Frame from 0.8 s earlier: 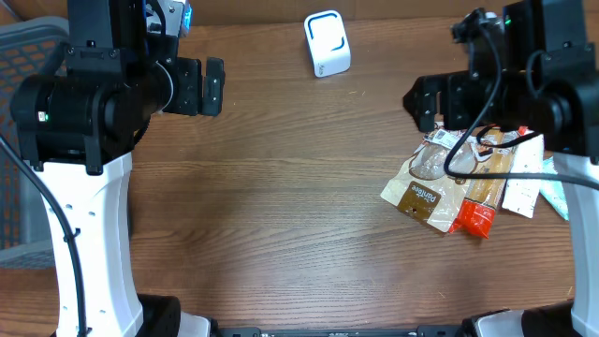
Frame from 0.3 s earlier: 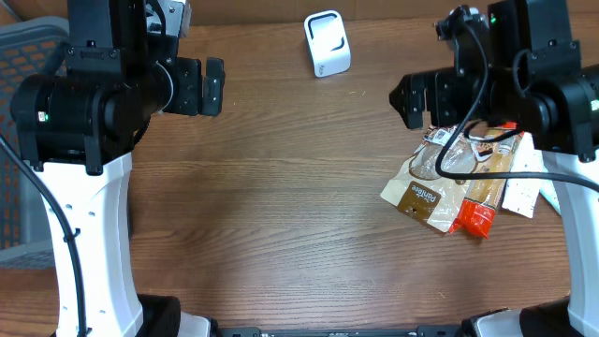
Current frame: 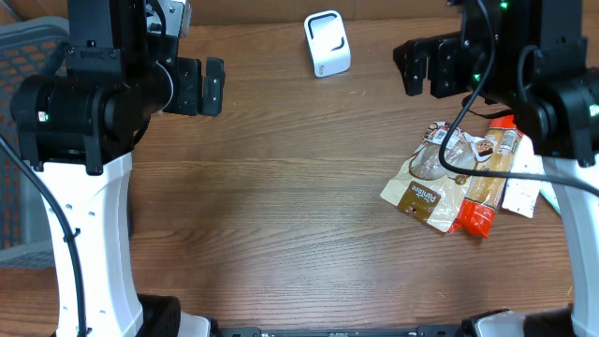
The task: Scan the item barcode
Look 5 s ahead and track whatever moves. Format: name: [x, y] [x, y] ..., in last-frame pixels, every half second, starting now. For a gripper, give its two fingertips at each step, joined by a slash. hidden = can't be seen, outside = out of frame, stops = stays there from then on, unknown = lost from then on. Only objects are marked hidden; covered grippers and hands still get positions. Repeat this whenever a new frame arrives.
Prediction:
robot's left gripper: [156, 63]/[221, 72] [157, 63]/[221, 72] [157, 63]/[221, 72] [157, 63]/[221, 72] [157, 63]/[221, 72] [157, 63]/[221, 72] [157, 63]/[221, 72] [143, 78]/[210, 89] [174, 145]/[233, 164] [196, 185]/[247, 201] [200, 190]/[249, 206]
robot's right gripper: [407, 53]/[465, 39] [466, 92]/[528, 88] [456, 176]/[510, 172] [440, 193]/[489, 186] stops

